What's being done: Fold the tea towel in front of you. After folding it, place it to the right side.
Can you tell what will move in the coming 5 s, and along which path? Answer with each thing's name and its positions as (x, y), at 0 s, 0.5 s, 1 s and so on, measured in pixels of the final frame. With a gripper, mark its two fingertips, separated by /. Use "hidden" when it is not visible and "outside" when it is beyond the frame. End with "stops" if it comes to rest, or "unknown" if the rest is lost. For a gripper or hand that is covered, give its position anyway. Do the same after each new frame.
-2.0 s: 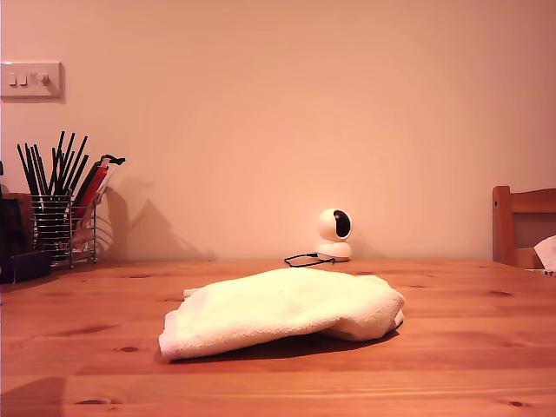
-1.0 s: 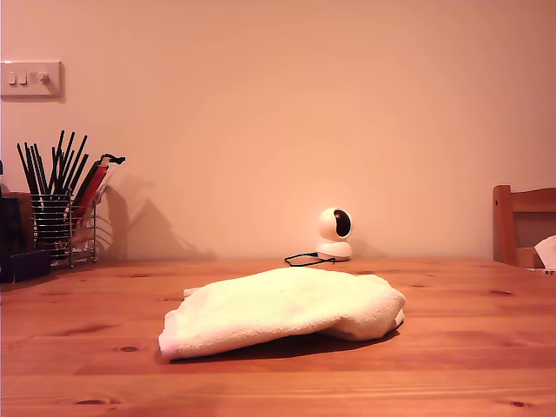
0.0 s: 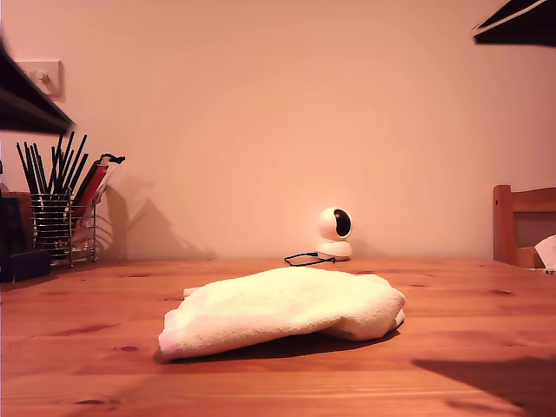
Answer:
pale yellow tea towel: (282, 311) (282, 311) (282, 311) (282, 311) (281, 310) (277, 306) (263, 288) (254, 271) (269, 258) (301, 248) (324, 233)
robot's left gripper: (72, 132)/(72, 132) (133, 211)/(137, 206) (175, 289)/(181, 286) (187, 299)/(192, 304) (189, 315)/(195, 318) (188, 287)/(188, 287) (212, 172)/(212, 172) (208, 117)/(208, 117) (247, 83)/(247, 82) (284, 63)/(285, 62) (327, 17)/(327, 17)
robot's right gripper: (474, 35)/(475, 36) (432, 118)/(432, 118) (415, 168)/(423, 174) (414, 166)/(422, 173) (412, 164)/(420, 170) (399, 157)/(407, 163) (387, 150)/(395, 154) (360, 146)/(367, 150) (341, 148)/(348, 152) (314, 76)/(325, 88) (339, 103)/(352, 109)

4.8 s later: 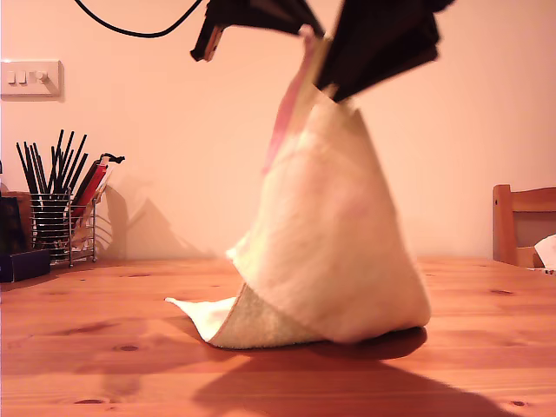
pale yellow tea towel: (321, 231) (327, 236) (327, 229) (327, 222) (334, 213) (334, 210) (338, 205) (329, 185) (324, 173) stops
robot's left gripper: (323, 28)/(323, 27) (302, 44)/(302, 43) (280, 60)/(280, 60) (299, 4)/(299, 3) outside outside outside (264, 74)/(271, 49) (252, 128)/(260, 105) (260, 123)/(266, 101) (265, 145)/(270, 124)
robot's right gripper: (325, 91)/(338, 101) (330, 73)/(339, 78) (291, 18)/(296, 25) (303, 24)/(306, 34) (297, 23)/(297, 25) (300, 32)/(300, 32) (319, 44)/(320, 44) outside outside outside outside

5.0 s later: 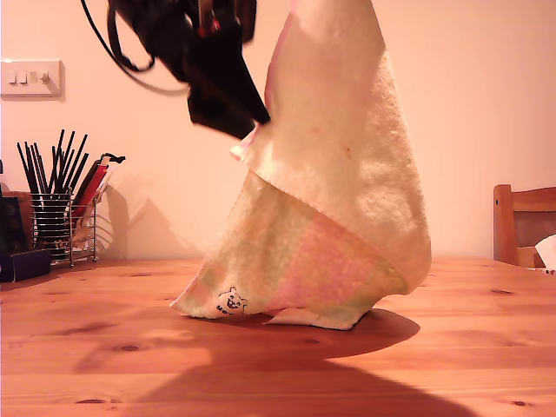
pale yellow tea towel: (322, 172) (321, 172) (261, 142) (213, 123) (240, 153) (378, 182) (379, 183) stops
robot's left gripper: (265, 145)/(270, 124) (261, 154)/(261, 153) (224, 18)/(224, 17) outside outside (246, 21)/(248, 11) (297, 87)/(303, 64) (318, 97)/(330, 76) (337, 95)/(351, 76) (345, 116)/(346, 116) (337, 127)/(354, 108)

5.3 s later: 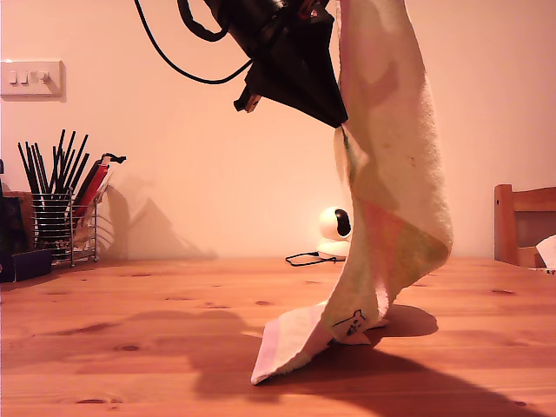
pale yellow tea towel: (383, 184) (374, 186) (354, 182) (304, 170) (292, 173) (302, 189) (300, 186) (302, 184) (302, 184) (304, 184) (309, 184)
robot's left gripper: (345, 119)/(347, 117) (322, 137)/(323, 137) (299, 110)/(300, 110) (239, 29)/(240, 29) outside outside (225, 94)/(236, 88) (242, 97)/(247, 86) (251, 135)/(253, 128) (260, 125)/(262, 118) (276, 130)/(280, 123)

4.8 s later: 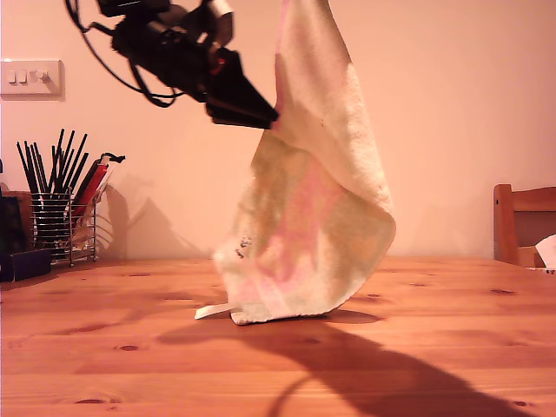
pale yellow tea towel: (308, 184) (310, 184) (312, 184) (313, 184) (313, 184) (313, 184) (303, 170) (283, 170) (270, 170) (260, 167) (254, 175)
robot's left gripper: (277, 123)/(280, 115) (267, 134)/(270, 128) (278, 129)/(281, 121) (289, 150)/(291, 148) (293, 140)/(295, 134) (290, 136)/(290, 135) (246, 141)/(247, 141) (229, 80)/(229, 80) (210, 62)/(211, 62) (202, 37)/(203, 37) (198, 63)/(198, 63)
robot's right gripper: outside outside outside outside outside outside outside (318, 19)/(319, 19) (317, 17)/(317, 17) outside (311, 74)/(311, 73)

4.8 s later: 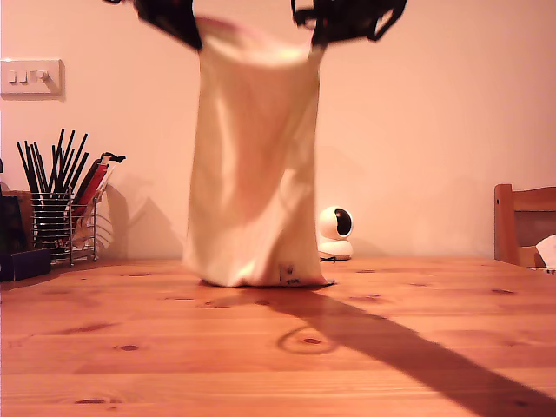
pale yellow tea towel: (254, 165) (256, 192) (258, 219) (259, 230) (259, 231) (253, 234) (244, 238) (235, 242) (240, 246) (249, 250) (256, 254)
robot's left gripper: (201, 48)/(201, 48) (188, 105)/(188, 105) (183, 164)/(183, 164) (208, 152)/(208, 152) (212, 169)/(212, 168) (173, 123)/(173, 123) (127, 161)/(127, 161) (112, 187)/(113, 186) (71, 192)/(72, 191) (42, 195)/(43, 195) (115, 196)/(116, 196)
robot's right gripper: (313, 46)/(314, 46) (311, 117)/(312, 117) (319, 148)/(320, 148) (295, 112)/(296, 112) (290, 119)/(290, 119) (272, 156)/(273, 156) (300, 138)/(301, 138) (306, 146)/(307, 146) (364, 138)/(366, 139) (402, 157)/(404, 158) (383, 124)/(384, 125)

